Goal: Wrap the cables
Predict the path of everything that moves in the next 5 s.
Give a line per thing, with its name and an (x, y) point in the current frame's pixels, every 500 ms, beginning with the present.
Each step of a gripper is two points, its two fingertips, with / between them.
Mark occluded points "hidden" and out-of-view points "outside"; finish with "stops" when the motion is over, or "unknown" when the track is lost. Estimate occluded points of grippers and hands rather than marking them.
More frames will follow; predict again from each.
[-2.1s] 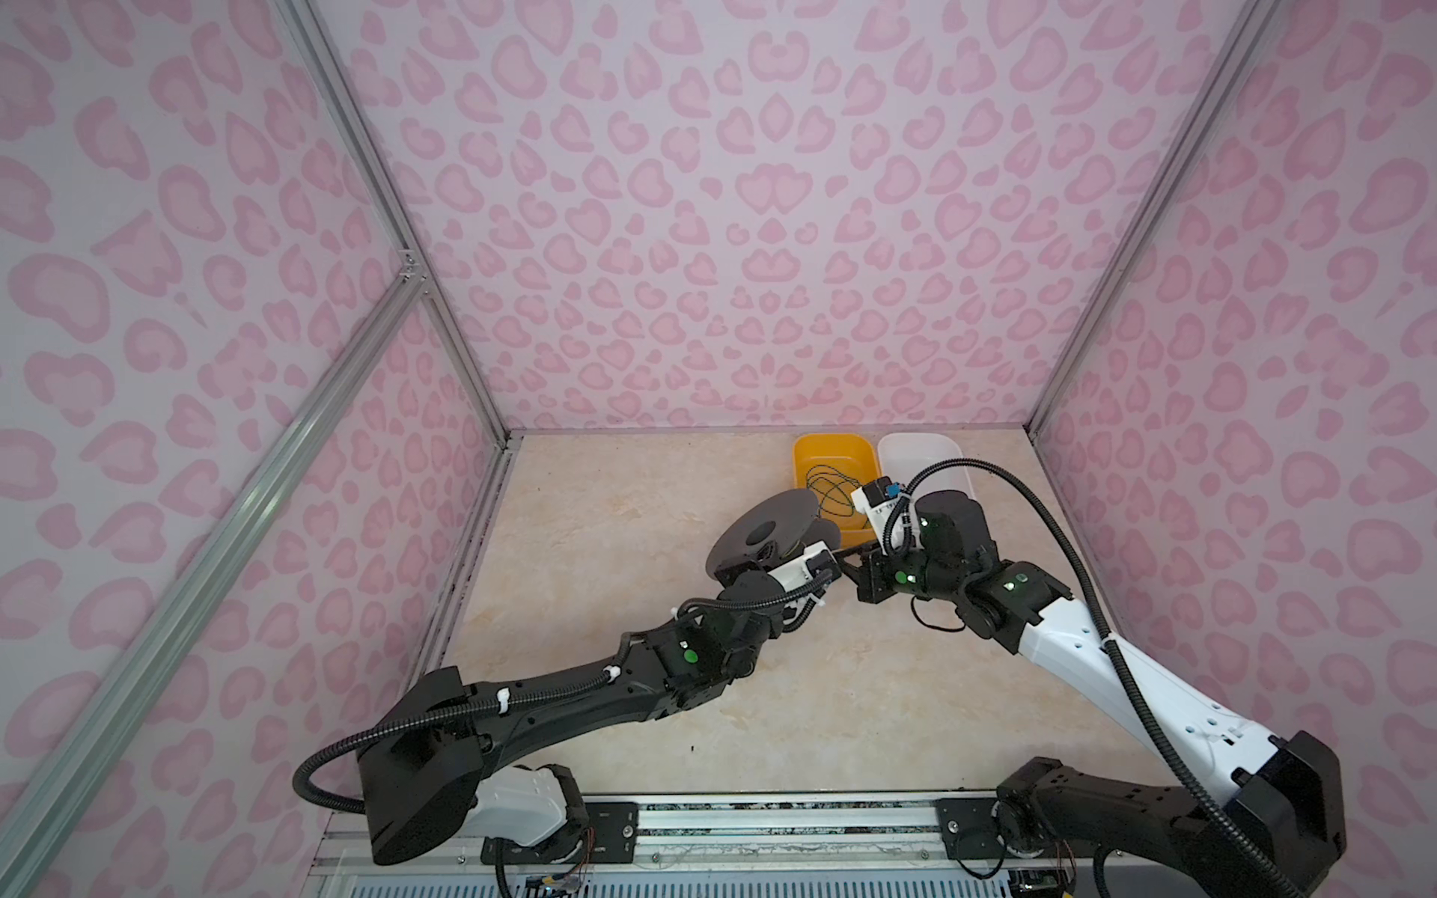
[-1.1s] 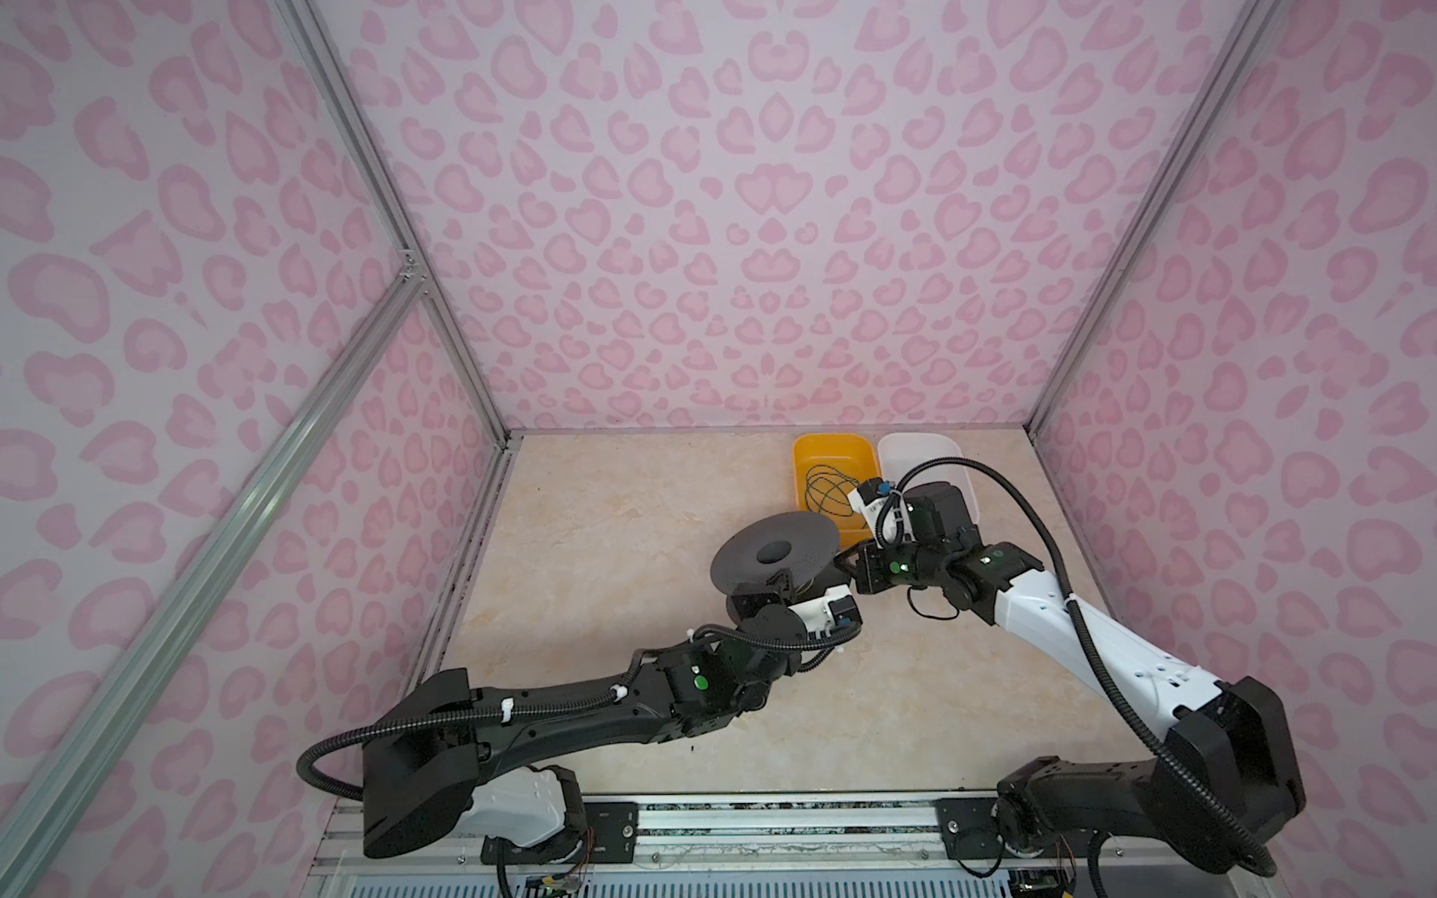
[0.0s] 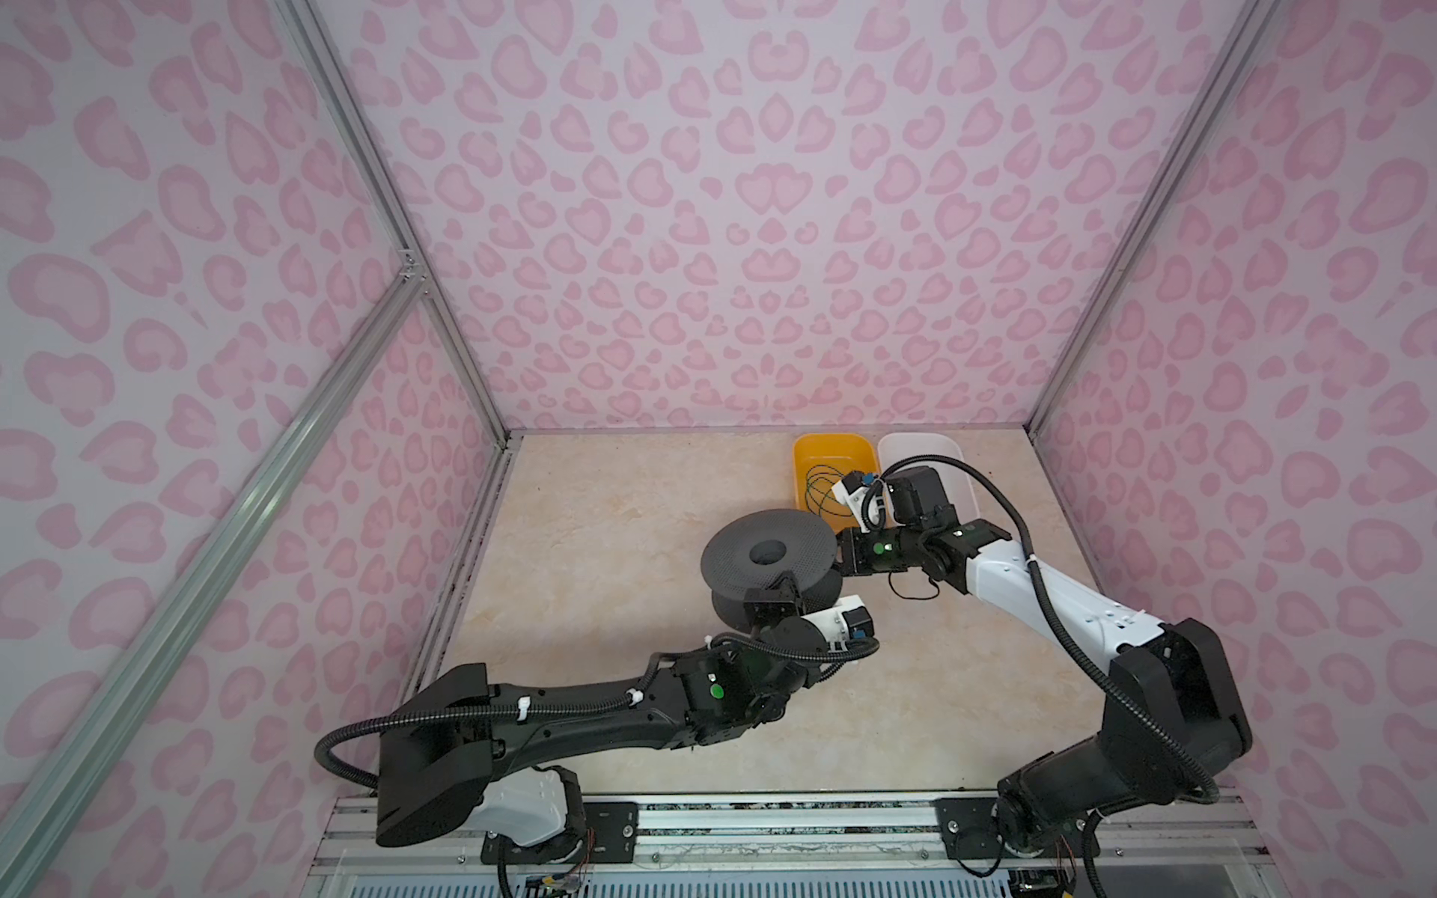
dark grey cable spool: (770, 570) (772, 575) (769, 585) (765, 595) (768, 605) (777, 613) stops
robot's left gripper: (793, 575)/(793, 577) (796, 577)/(796, 580) (788, 584)/(788, 587) (782, 594)/(782, 597) (796, 600)/(797, 604) (804, 607)/(816, 658) (810, 585)/(832, 650) (731, 527)/(784, 577) (663, 526)/(722, 565) (579, 544)/(644, 550) (538, 567)/(597, 559)
robot's right gripper: (814, 557)/(815, 557) (810, 557)/(815, 558) (826, 550)/(835, 554) (872, 547)/(885, 553) (894, 540)/(912, 549) (897, 550)/(920, 561) (896, 541)/(933, 558) (922, 511)/(972, 531) (931, 519)/(990, 521) (917, 542)/(973, 532) (918, 547)/(974, 536)

